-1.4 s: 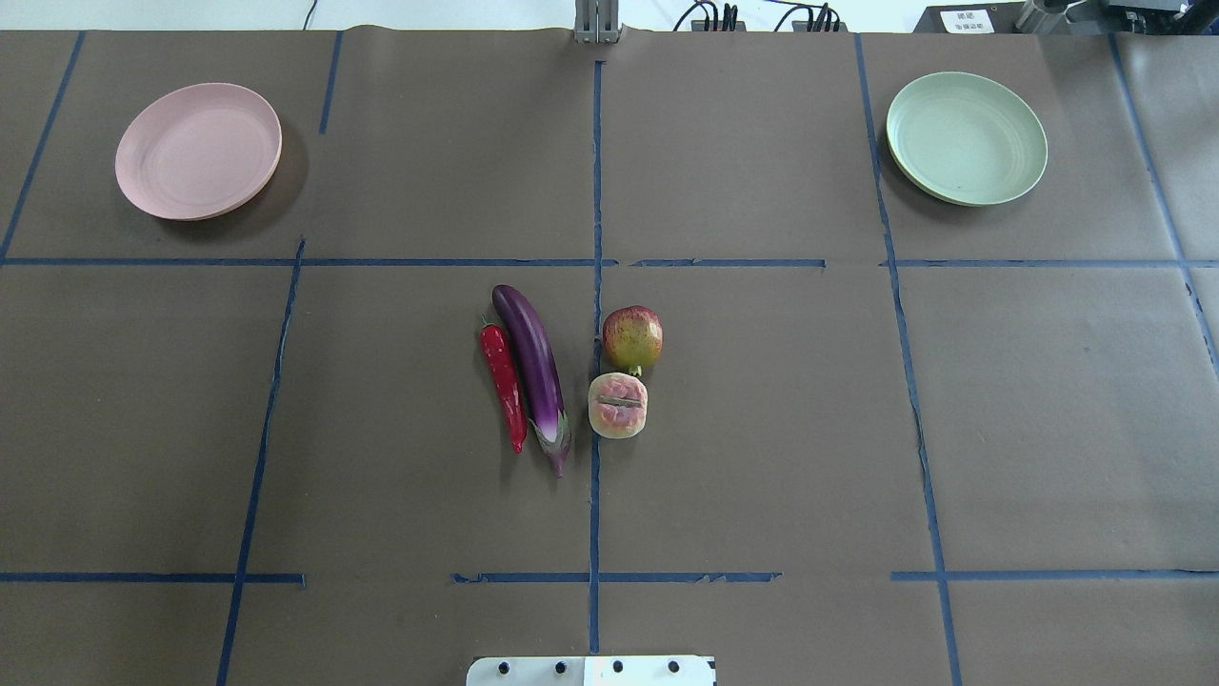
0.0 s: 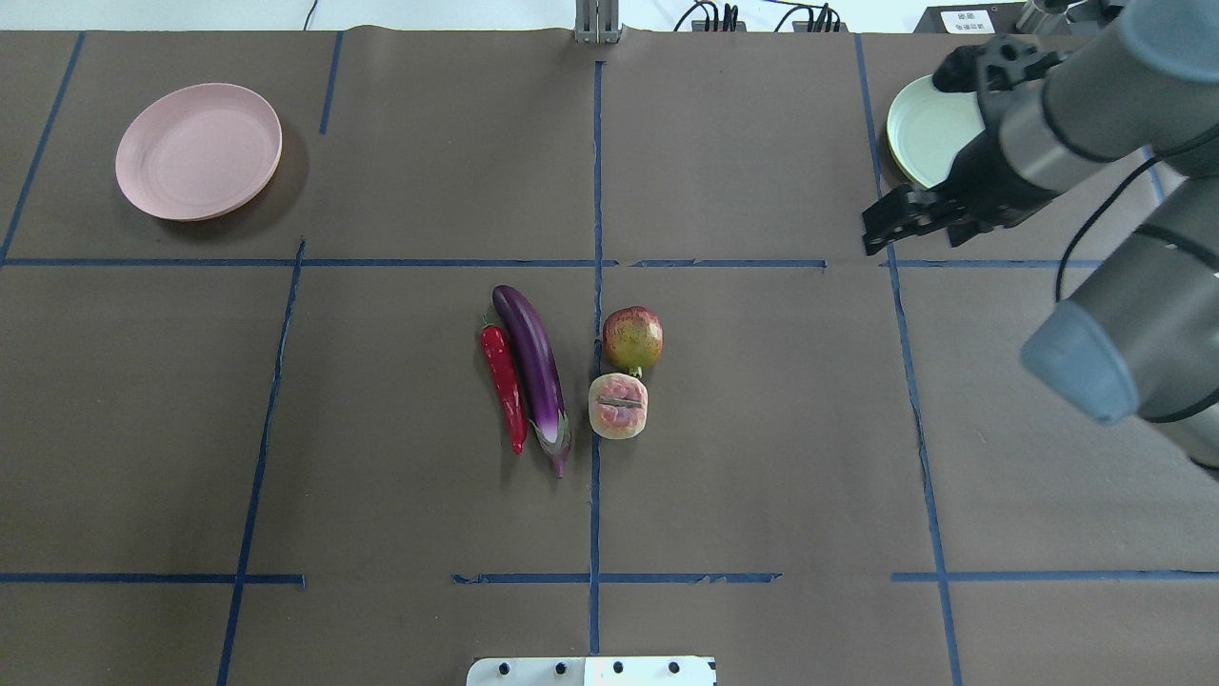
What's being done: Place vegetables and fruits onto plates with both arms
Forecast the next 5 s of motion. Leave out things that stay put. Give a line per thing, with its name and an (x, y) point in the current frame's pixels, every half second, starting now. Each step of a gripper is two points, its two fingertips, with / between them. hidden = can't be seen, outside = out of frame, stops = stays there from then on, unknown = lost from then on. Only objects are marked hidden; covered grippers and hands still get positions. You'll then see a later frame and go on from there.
red-green pomegranate: (632, 337) (632, 337) (632, 337) (632, 337) (632, 327) (672, 271) (796, 171) (938, 128) (999, 143) (985, 152) (1023, 147)
robot's right gripper: (870, 245)/(947, 238) (666, 283)/(743, 280) (602, 304)/(675, 299) (603, 329)/(673, 322) (602, 334)/(667, 327) (619, 271)/(677, 266) (785, 156)/(842, 142) (956, 130)/(1004, 112) (986, 165)/(1029, 148) (955, 154)/(1011, 138) (833, 150)/(898, 144)

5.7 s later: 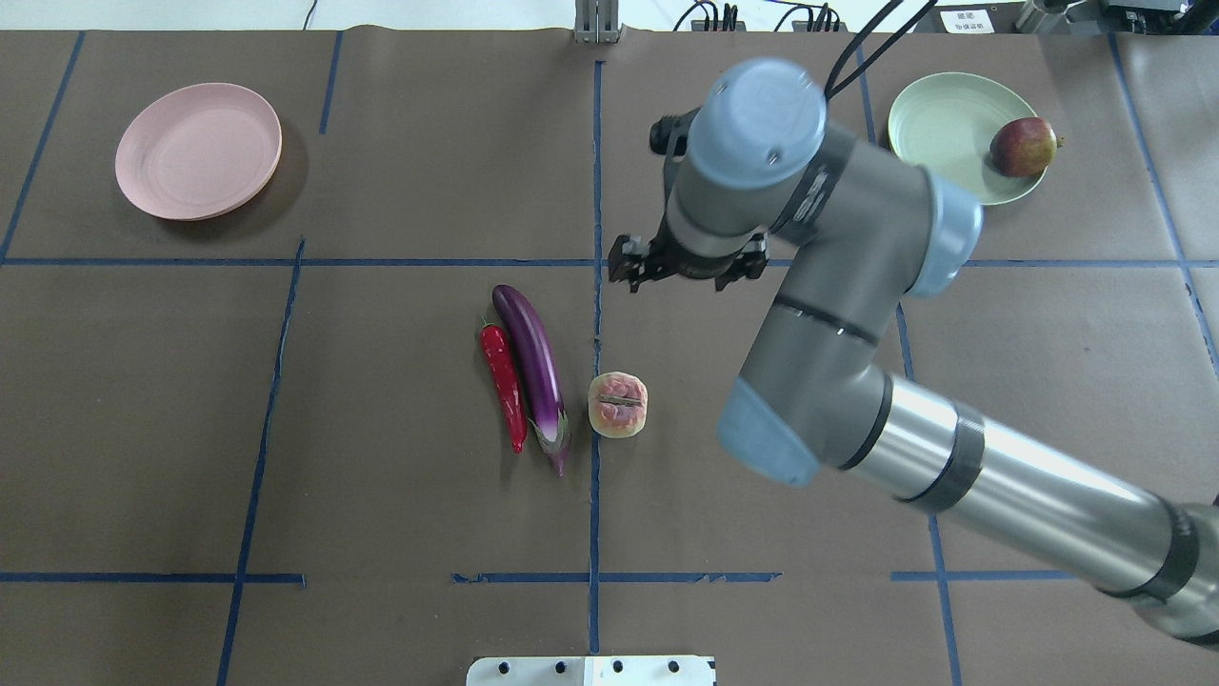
pale pink peach: (617, 404) (617, 404) hidden hidden (623, 347) (676, 260) (772, 221) (868, 183) (957, 146) stops
robot's right gripper: (596, 348)/(674, 349) (582, 415)/(658, 414) (582, 419)/(656, 417) (575, 411)/(641, 410) (597, 343)/(651, 342) (712, 196)/(766, 189) (860, 116)/(908, 103) (926, 139)/(971, 125) (926, 140)/(986, 122) (967, 95)/(1035, 81) (1130, 156)/(1199, 142)

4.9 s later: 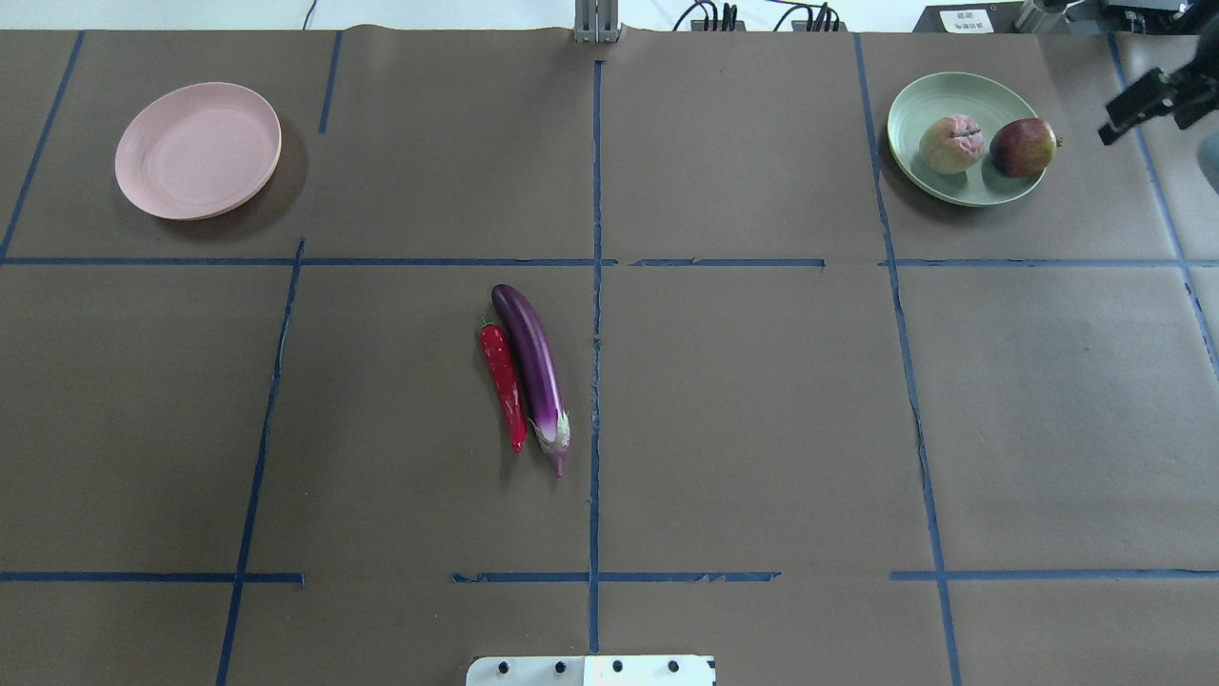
purple eggplant: (535, 372) (535, 372) (535, 372) (535, 372) (535, 372) (536, 372) (543, 373) (538, 354) (528, 326) (445, 273) (342, 213)
robot's left gripper: outside outside (186, 267)/(257, 274) (382, 304)/(456, 288) (504, 339)/(567, 318) (529, 378)/(586, 362) (526, 386)/(581, 370) (535, 386)/(569, 376) (496, 306)/(524, 298) (299, 151)/(327, 150) (183, 118)/(205, 121)
robot's right gripper: (1102, 138)/(1171, 124) outside outside stops

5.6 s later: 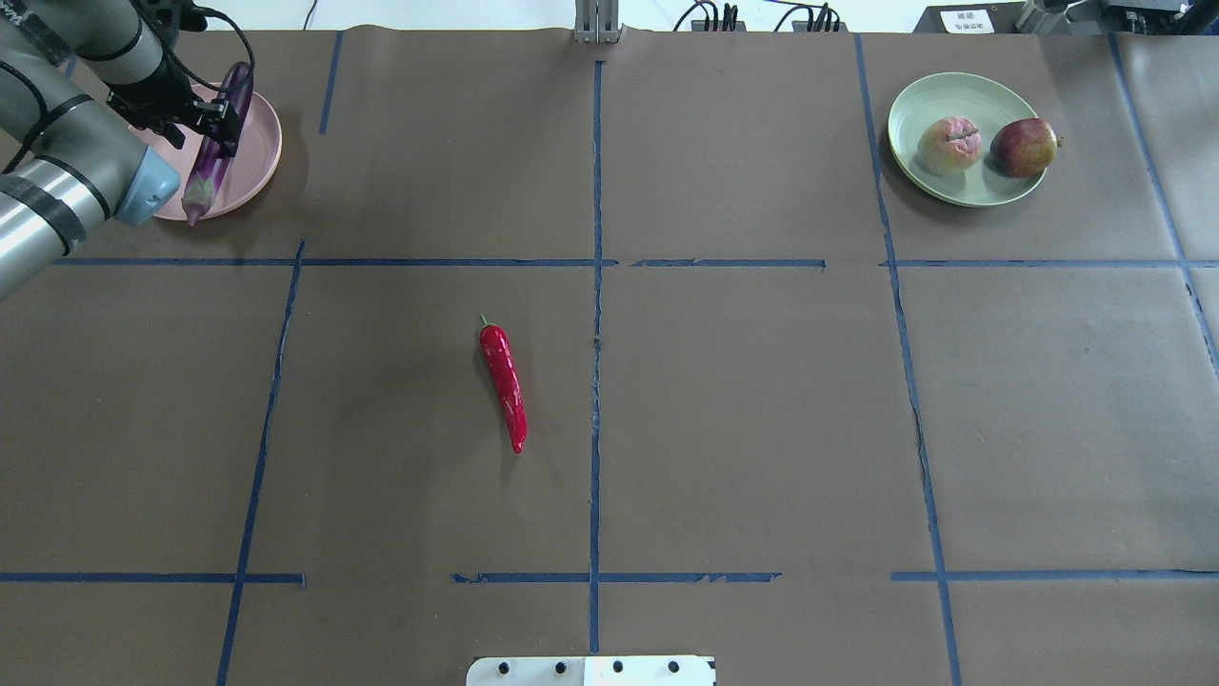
red chili pepper: (503, 383) (503, 383) (503, 383) (503, 383) (503, 383) (501, 384) (431, 323) (302, 207) (193, 125) (145, 120) (166, 139)
robot's left gripper: (188, 147)/(232, 154) (192, 118)/(260, 121) (309, 232)/(382, 224) (425, 359)/(496, 344) (465, 398)/(530, 382) (475, 397)/(521, 386) (480, 357)/(500, 352) (355, 216)/(376, 214) (166, 122)/(187, 124) (136, 125)/(156, 127) (128, 125)/(180, 131)

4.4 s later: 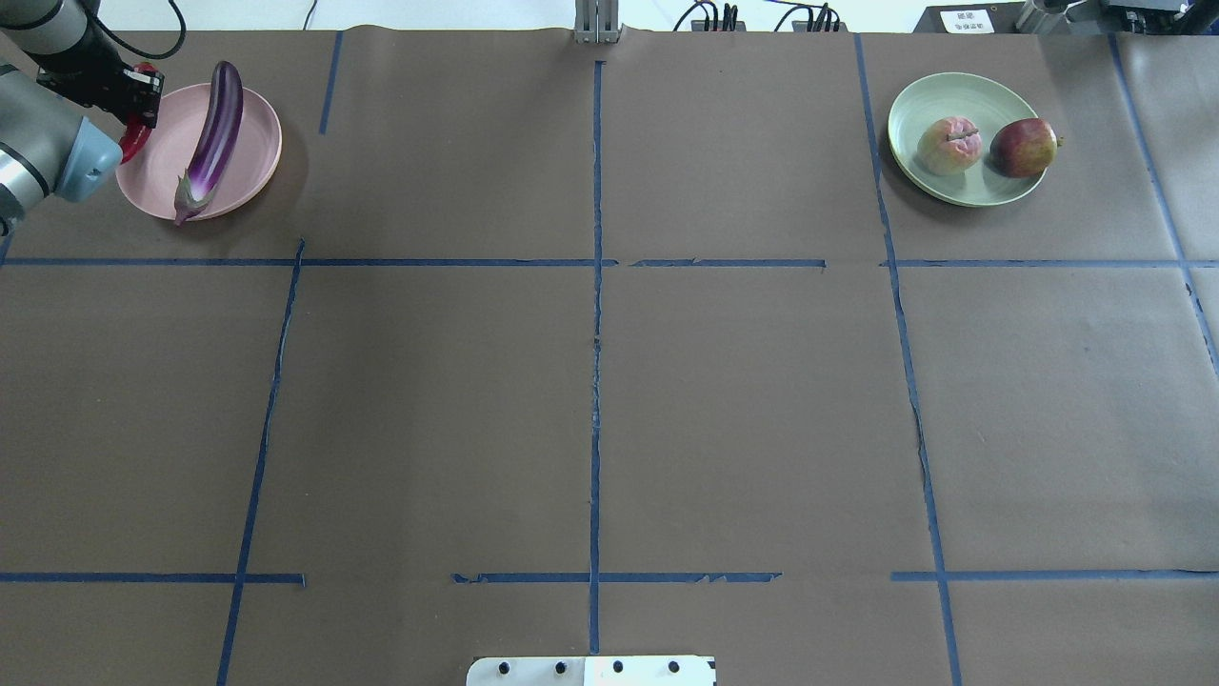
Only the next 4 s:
red chili pepper: (139, 114) (162, 137) (180, 139) stops
robot's left gripper: (134, 122)/(154, 124) (132, 126)/(175, 132) (70, 114)/(136, 123) outside outside outside outside stops

